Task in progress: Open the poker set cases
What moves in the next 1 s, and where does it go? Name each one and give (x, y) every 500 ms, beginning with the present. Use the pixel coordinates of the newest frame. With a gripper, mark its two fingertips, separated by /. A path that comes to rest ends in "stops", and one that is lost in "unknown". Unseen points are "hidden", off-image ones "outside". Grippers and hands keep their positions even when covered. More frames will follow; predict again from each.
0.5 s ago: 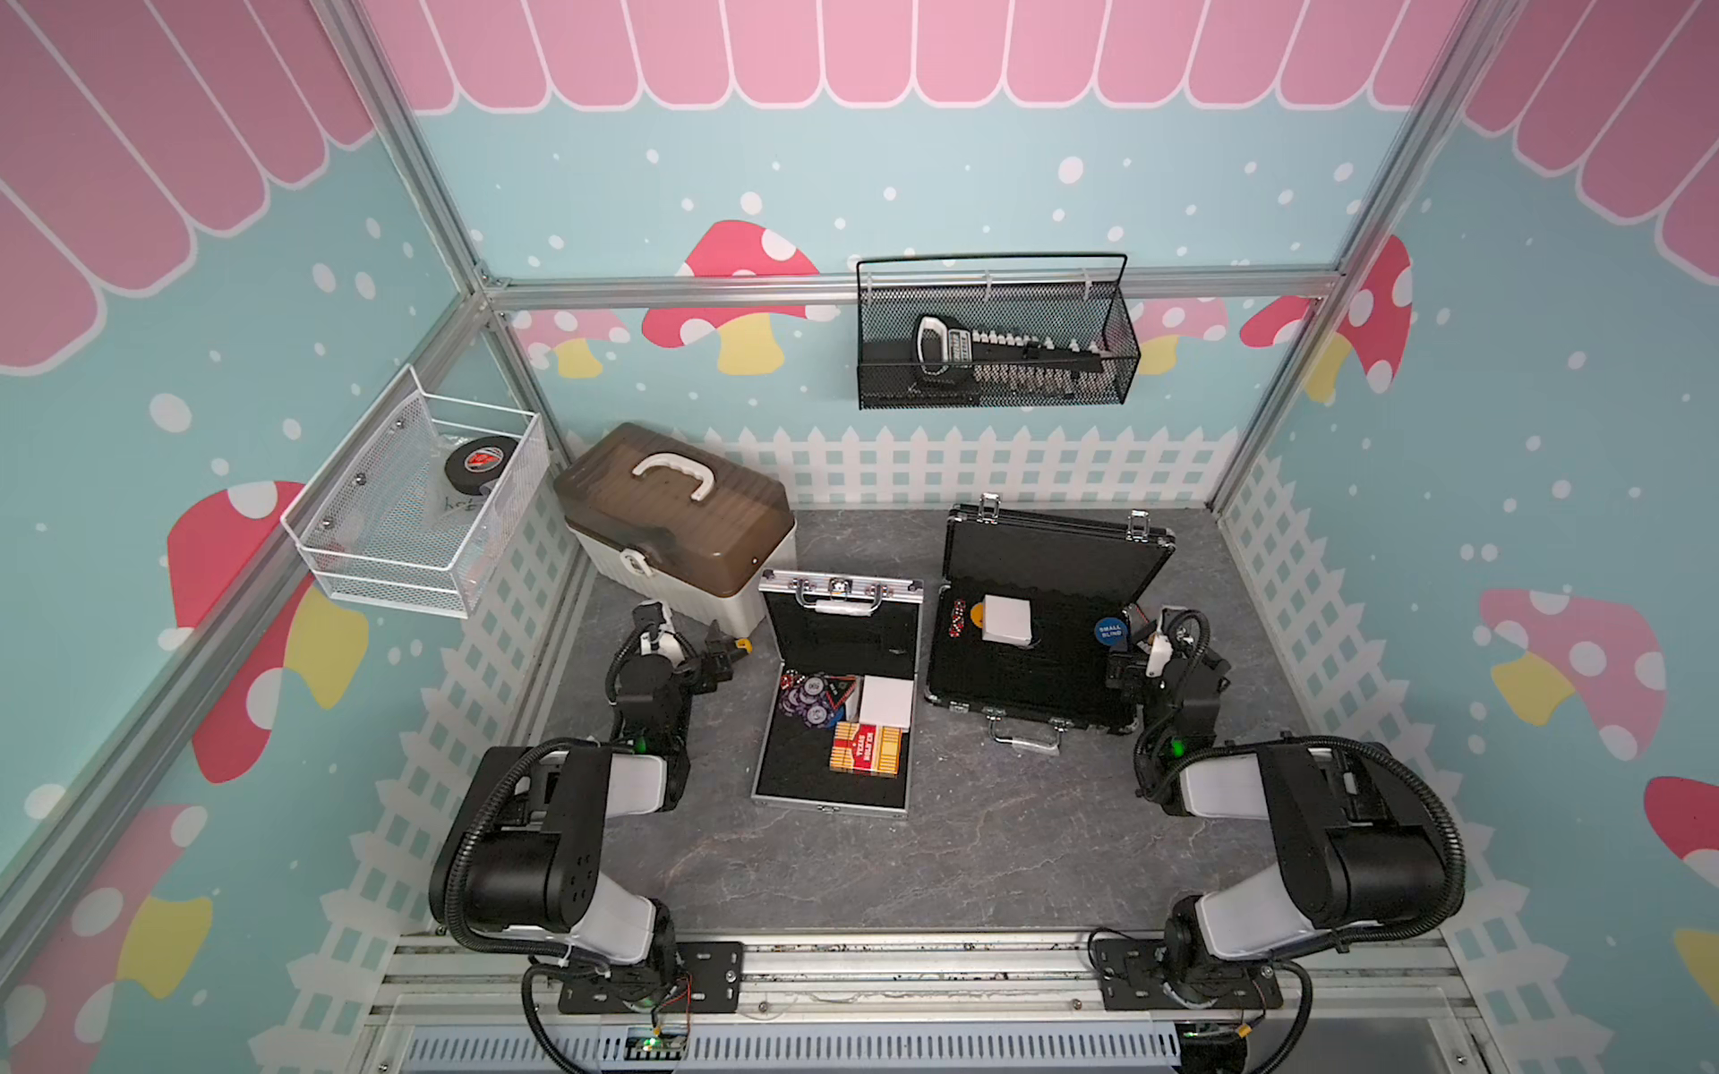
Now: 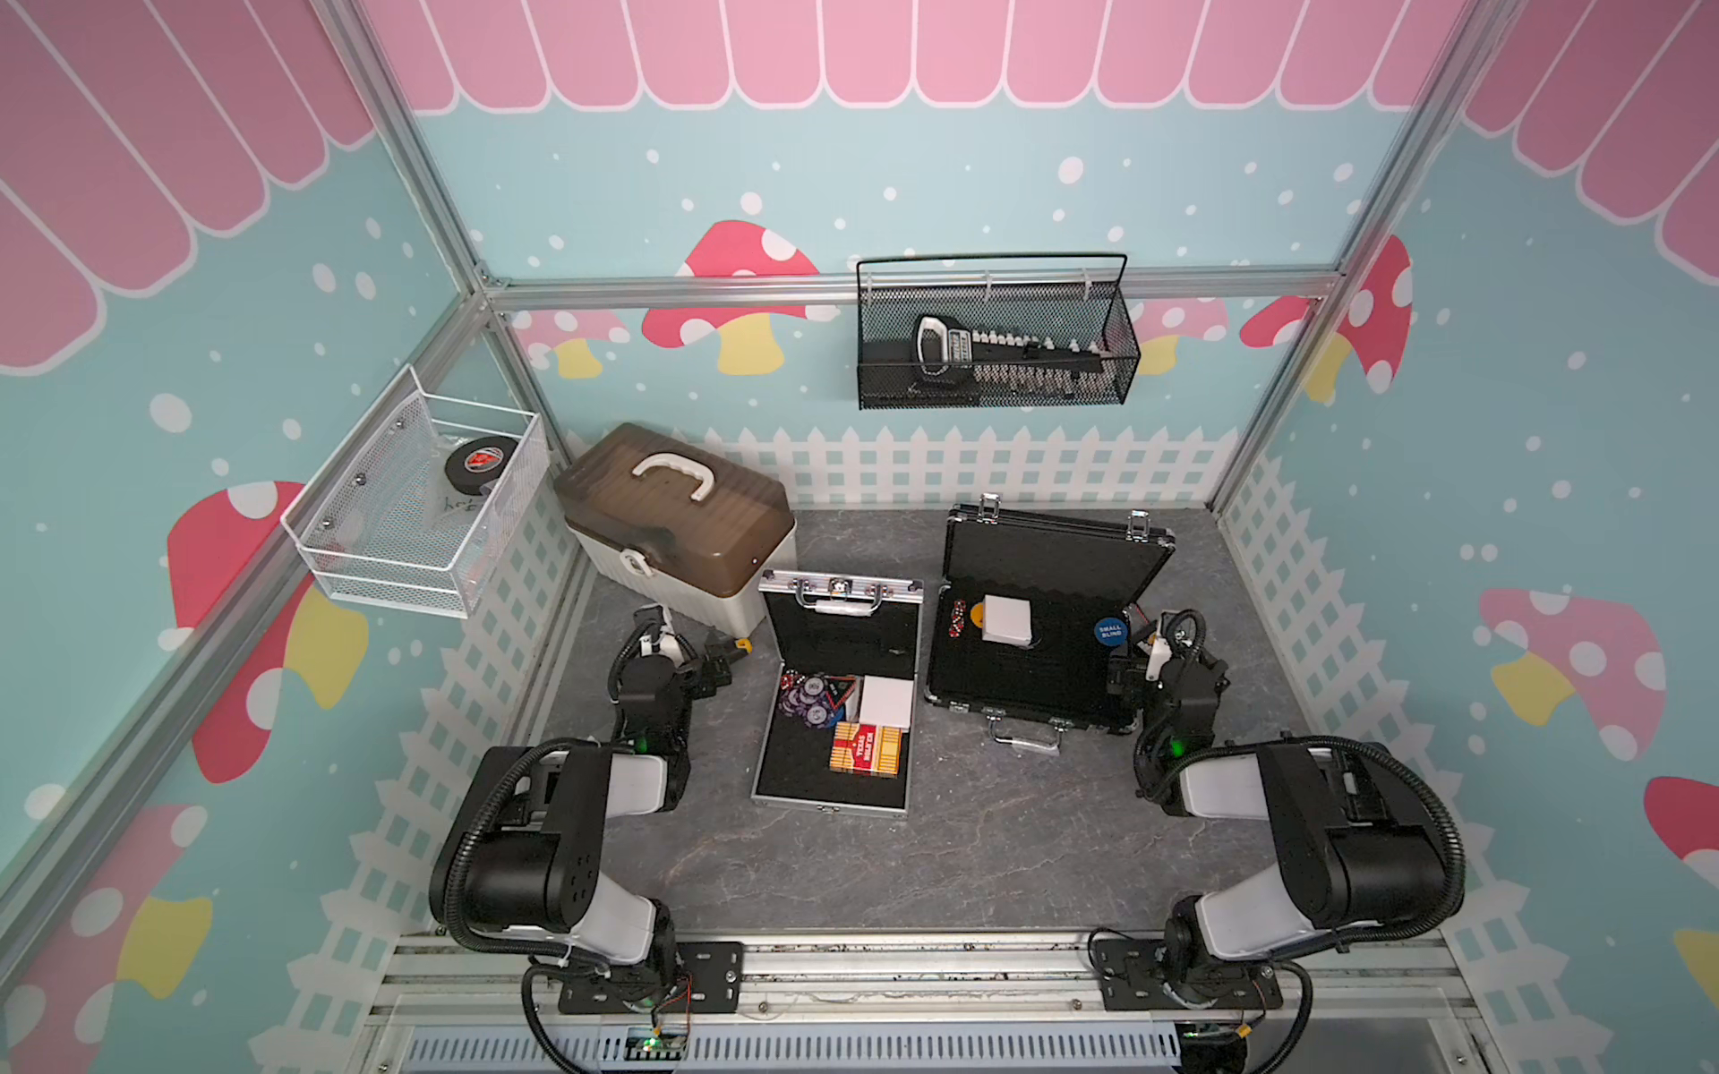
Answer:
robot's left gripper: (612, 648)/(684, 627) (633, 667)/(701, 652) (661, 653)/(726, 648)
robot's right gripper: (1182, 633)/(1266, 649) (1149, 686)/(1223, 701) (1112, 677)/(1181, 680)

